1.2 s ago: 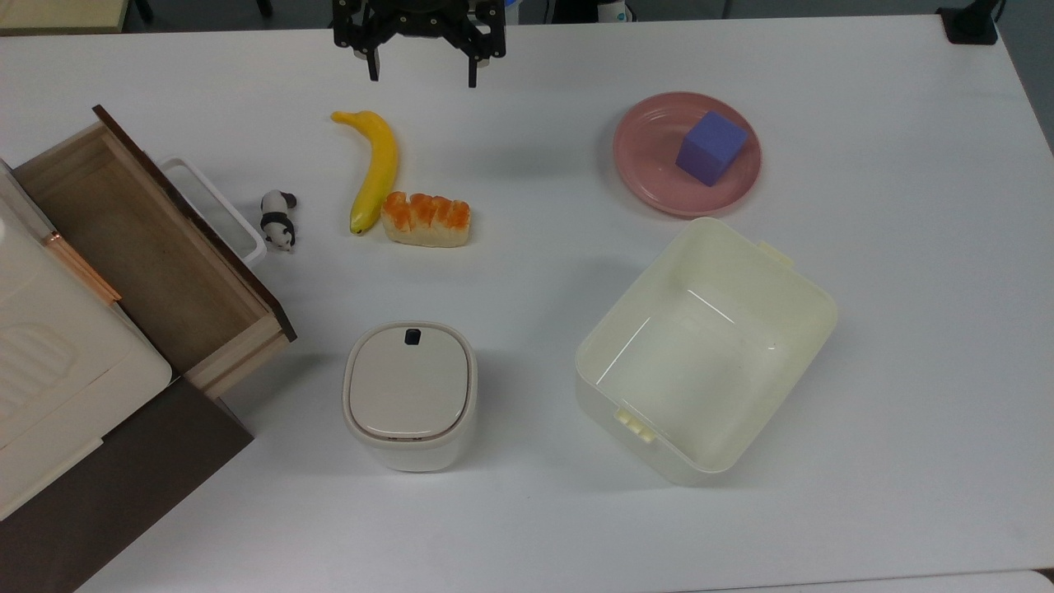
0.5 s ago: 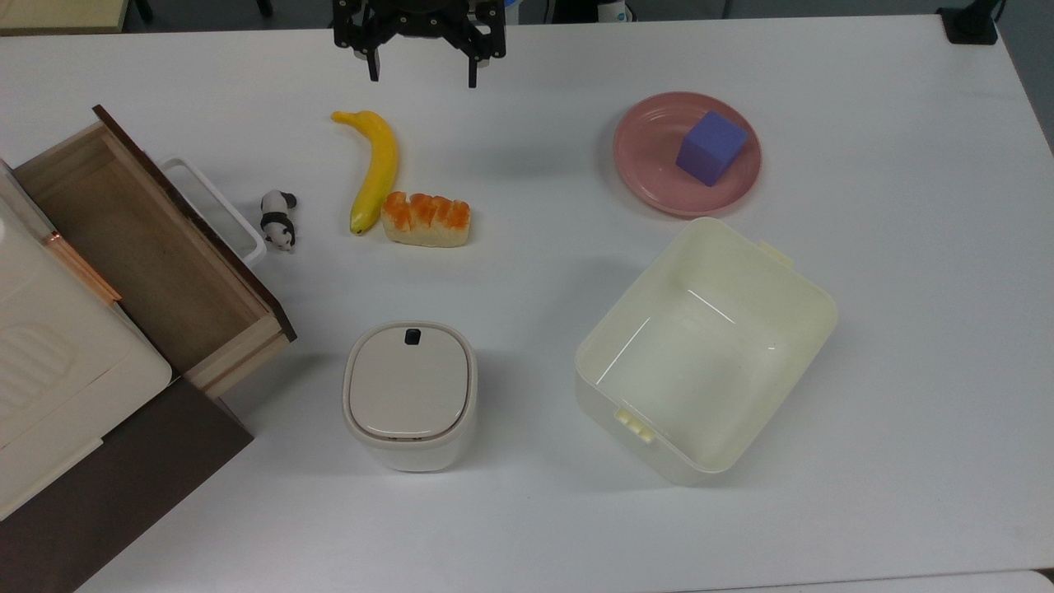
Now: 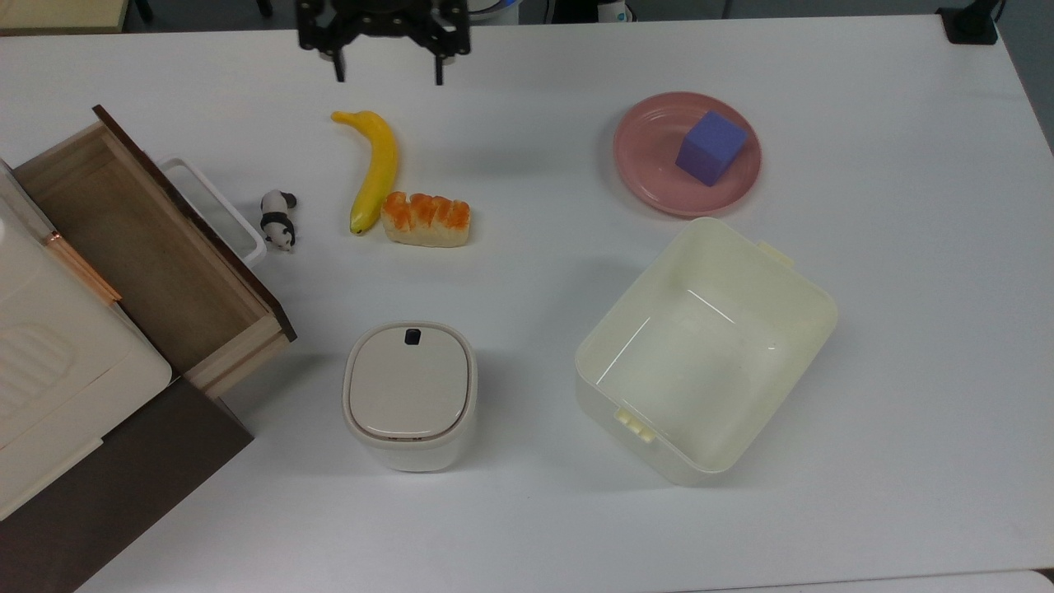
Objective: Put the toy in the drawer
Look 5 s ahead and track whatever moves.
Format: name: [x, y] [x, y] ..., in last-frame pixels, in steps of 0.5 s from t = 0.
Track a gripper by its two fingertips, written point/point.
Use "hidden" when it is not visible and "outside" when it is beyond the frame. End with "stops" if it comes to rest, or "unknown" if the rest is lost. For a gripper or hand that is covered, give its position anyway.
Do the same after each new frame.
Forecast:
toy panda: [278, 219] [278, 219] [278, 219] [278, 219] [275, 220] [275, 222] [292, 219] [284, 193] [188, 165] [94, 168] [105, 221]
gripper: [345, 75]/[435, 78] [250, 67]/[337, 71] [199, 101]/[277, 112] [216, 156]/[289, 166] [235, 194]/[301, 203] [259, 213]/[287, 217] [276, 214]/[305, 216] [288, 187]/[321, 187] [168, 147]/[208, 152] [61, 160]/[105, 164] [58, 186]/[142, 193]

